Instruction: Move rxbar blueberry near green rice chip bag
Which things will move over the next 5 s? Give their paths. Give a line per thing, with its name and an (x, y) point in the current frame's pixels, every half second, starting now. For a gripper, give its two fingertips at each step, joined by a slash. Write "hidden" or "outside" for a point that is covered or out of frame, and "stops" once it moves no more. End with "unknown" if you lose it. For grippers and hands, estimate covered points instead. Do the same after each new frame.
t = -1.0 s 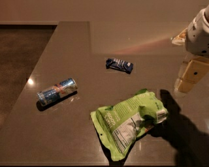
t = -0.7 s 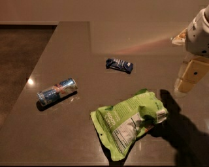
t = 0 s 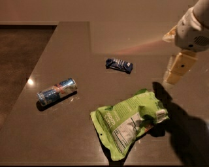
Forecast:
blue rxbar snack bar: (120, 66) (120, 66) (120, 66) (120, 66) (120, 66) (119, 66) (119, 66) (120, 66) (118, 68) (116, 75) (117, 80)
robot gripper: (168, 86)/(163, 39) (152, 80)/(152, 39) (137, 76)/(141, 41) (126, 75)/(132, 46) (122, 76)/(127, 51) (119, 75)/(123, 57) (119, 70)/(121, 64) (121, 70)/(121, 63) (119, 72)/(119, 66) (118, 79)/(118, 71) (119, 84)/(118, 76)

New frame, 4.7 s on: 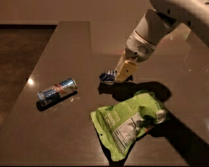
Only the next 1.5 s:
blue rxbar snack bar: (116, 77) (117, 82) (119, 88) (120, 93)
robot gripper: (118, 82)/(118, 73) (119, 86)/(118, 77) (121, 89)/(119, 77) (121, 90)/(119, 76)

